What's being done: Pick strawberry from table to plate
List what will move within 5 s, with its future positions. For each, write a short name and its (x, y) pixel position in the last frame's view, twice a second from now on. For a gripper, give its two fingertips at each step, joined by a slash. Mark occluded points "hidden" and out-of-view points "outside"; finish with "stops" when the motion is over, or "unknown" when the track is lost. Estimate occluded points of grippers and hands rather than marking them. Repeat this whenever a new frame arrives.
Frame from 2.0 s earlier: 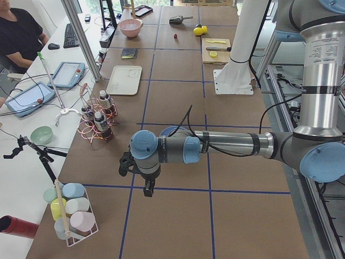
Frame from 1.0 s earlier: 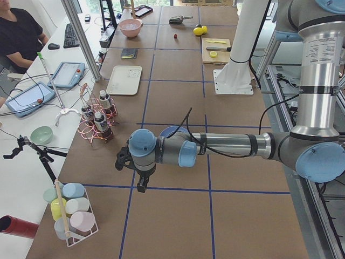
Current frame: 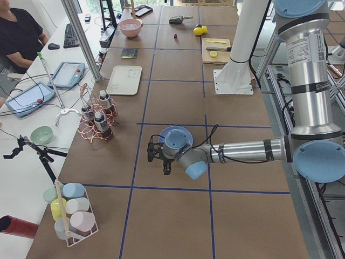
blue plate: (176, 140) (176, 140) (176, 140) (176, 137) (177, 133) (163, 117) (155, 98) (164, 83) (171, 77) (174, 79) (175, 79)
robot's left gripper: (165, 170)/(165, 154) (171, 162)/(171, 148) (174, 160)/(174, 148) (175, 158)/(175, 153) (177, 150)/(177, 149) (164, 132)/(164, 131) (154, 106)/(153, 105) (167, 88)/(167, 87) (178, 86)/(178, 85) (180, 89)/(177, 81) (172, 85)/(168, 74)
robot's right gripper: (166, 3)/outside (166, 3)/(165, 0) (166, 3)/(166, 0) (166, 3)/(166, 0) (166, 3)/(166, 0) (165, 5)/(165, 2) (165, 11)/(166, 8) (166, 17)/(166, 14) (166, 19)/(167, 15) (167, 21)/(168, 17) (171, 27)/(171, 22)

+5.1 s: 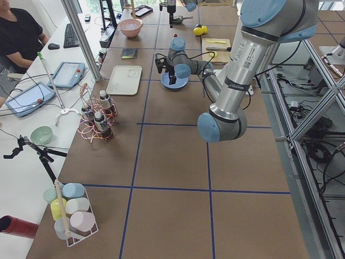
red strawberry: (176, 36) (176, 36) (176, 36) (176, 36) (176, 36) (175, 36) (170, 37) (167, 41) (168, 52) (170, 65) (172, 73)
robot's left gripper: (171, 84)/(167, 73) (161, 84)/(159, 73) (160, 84)/(157, 73) (160, 85)/(157, 73) (160, 84)/(157, 73) (160, 84)/(157, 73) (153, 86)/(152, 75) (142, 100)/(144, 89) (136, 121)/(141, 110) (130, 136)/(137, 124) (128, 143)/(136, 132)
robot's right gripper: (171, 28)/(171, 23) (173, 33)/(173, 27) (175, 36)/(175, 31) (175, 38)/(175, 33) (175, 38)/(175, 34) (175, 37)/(175, 35) (171, 35)/(171, 34) (166, 39)/(166, 38) (169, 51)/(169, 50) (170, 66)/(170, 64) (172, 75)/(172, 73)

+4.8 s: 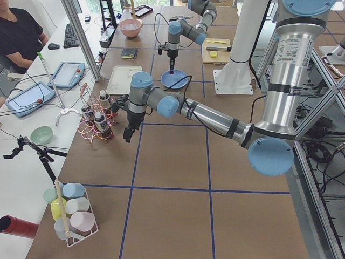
robot's left gripper: (128, 141)/(136, 130) (128, 145)/(136, 133) (127, 145)/(136, 133) (128, 146)/(136, 134) (132, 147)/(140, 134) (133, 152)/(141, 139) (137, 172)/(144, 155) (146, 187)/(151, 168) (151, 192)/(156, 173) stops
robot's right gripper: (171, 72)/(171, 70) (173, 77)/(173, 75) (172, 79)/(172, 77) (172, 78)/(172, 72) (168, 58)/(169, 50) (166, 32)/(165, 25) (167, 12)/(164, 7) (170, 2)/outside (169, 2)/outside (170, 3)/outside (172, 4)/(173, 1)

